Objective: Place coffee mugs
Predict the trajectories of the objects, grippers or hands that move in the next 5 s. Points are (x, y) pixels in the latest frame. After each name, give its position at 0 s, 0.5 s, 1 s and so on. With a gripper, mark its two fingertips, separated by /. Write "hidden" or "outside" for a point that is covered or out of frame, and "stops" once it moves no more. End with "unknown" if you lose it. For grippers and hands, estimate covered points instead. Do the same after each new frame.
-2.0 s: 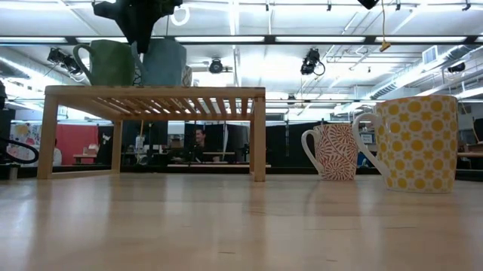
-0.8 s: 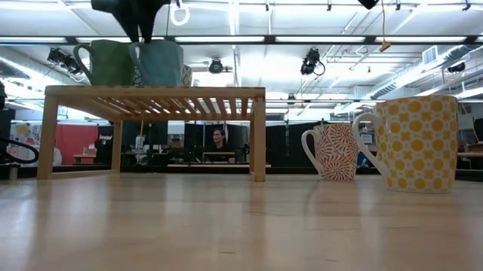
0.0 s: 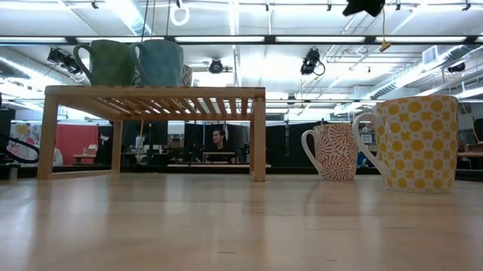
red and white patterned mug: (333, 151) (333, 151) (333, 151) (334, 151) (335, 151) (341, 151) (350, 151) (360, 149) (364, 150) (358, 150) (354, 151)
robot's right gripper: (346, 3)/(343, 16) (345, 61)/(348, 67) (342, 105)/(345, 108) (341, 125)/(345, 128) (343, 139)/(347, 141) (346, 147)/(347, 148) (347, 148)/(347, 148) (346, 145)/(344, 145) (346, 144)/(342, 144) (336, 143)/(332, 142) (337, 143)/(329, 141)

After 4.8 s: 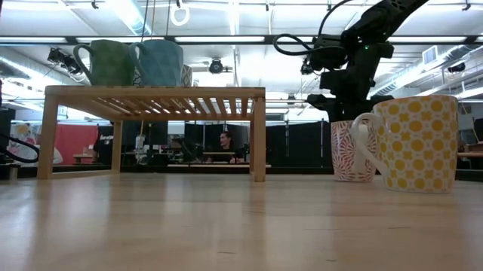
red and white patterned mug: (354, 151) (353, 151) (352, 151) (351, 151) (351, 151) (351, 151) (351, 151) (350, 149) (345, 132) (340, 116) (319, 69)
robot's left gripper: outside outside outside outside (215, 25)/(214, 14) (211, 41)/(210, 30) (213, 39)/(211, 27) (213, 39)/(211, 27) (204, 31)/(200, 19) (179, 49)/(171, 40) (171, 55)/(162, 45)
robot's right gripper: (336, 143)/(331, 142) (336, 142)/(326, 140) (334, 141)/(323, 139) (331, 124)/(321, 122) (333, 78)/(326, 78) (354, 74)/(357, 83) (372, 112)/(382, 116) (367, 132)/(378, 135) (376, 151)/(381, 152) (356, 137)/(358, 137) (324, 78)/(325, 78)

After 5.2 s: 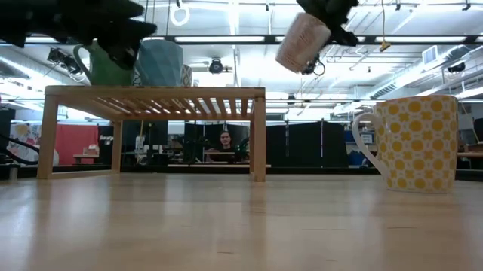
red and white patterned mug: (303, 43) (258, 53) (249, 63) (246, 69) (252, 70) (253, 70) (254, 70) (253, 70) (251, 72) (248, 73) (246, 74)
robot's right gripper: (307, 54)/(308, 55) (263, 60)/(264, 61) (250, 79)/(251, 80) (251, 80)/(253, 81) (257, 82)/(258, 83) (259, 82)/(260, 84) (257, 82)/(259, 83) (257, 82)/(259, 83) (253, 80)/(255, 82) (252, 79)/(256, 83) (248, 77)/(253, 82)

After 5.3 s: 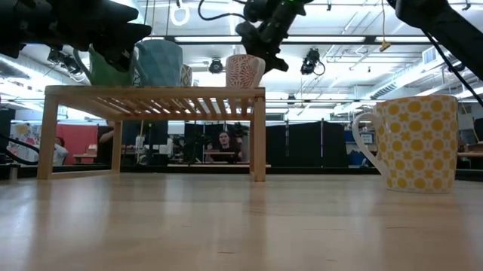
robot's right gripper: (244, 75)/(250, 81) (237, 72)/(243, 77) (237, 69)/(242, 75) (236, 62)/(241, 69) (259, 14)/(263, 23) outside (270, 27)/(276, 32) (258, 47)/(264, 50) (252, 62)/(259, 65) stops

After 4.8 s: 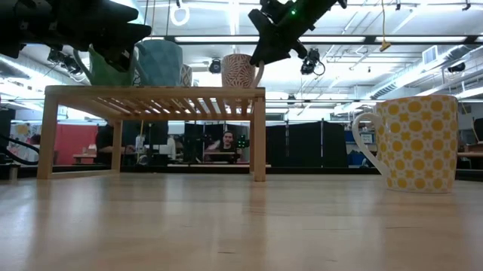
red and white patterned mug: (241, 74) (238, 70) (235, 65) (228, 62) (215, 73) (213, 75) (213, 75) (211, 75) (210, 79) (209, 79) (205, 78)
robot's right gripper: (252, 63)/(257, 65) (250, 62)/(255, 64) (245, 52)/(249, 55) (239, 41)/(244, 44) (225, 59)/(229, 62) (222, 63)/(227, 66) (222, 63)/(226, 65) (220, 64)/(225, 66) (219, 68)/(224, 71) (216, 67)/(223, 71) (210, 64)/(218, 69)

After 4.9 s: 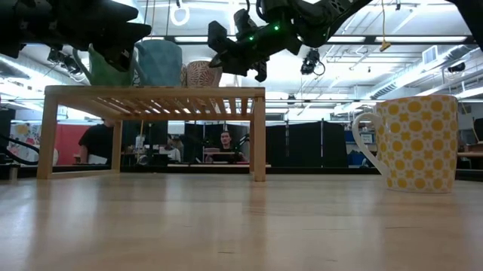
yellow dotted mug: (411, 144) (411, 144) (411, 144) (411, 144) (411, 144) (411, 144) (411, 144) (411, 144) (411, 144) (412, 144) (421, 144)
robot's right gripper: (211, 65)/(218, 69) (212, 68)/(221, 74) (210, 67)/(223, 74) (214, 60)/(226, 67) (242, 25)/(251, 36) outside/(306, 10) (380, 41)/(388, 56) (411, 69)/(414, 81) (423, 101)/(426, 112) (434, 123)/(435, 129) (417, 129)/(417, 130)

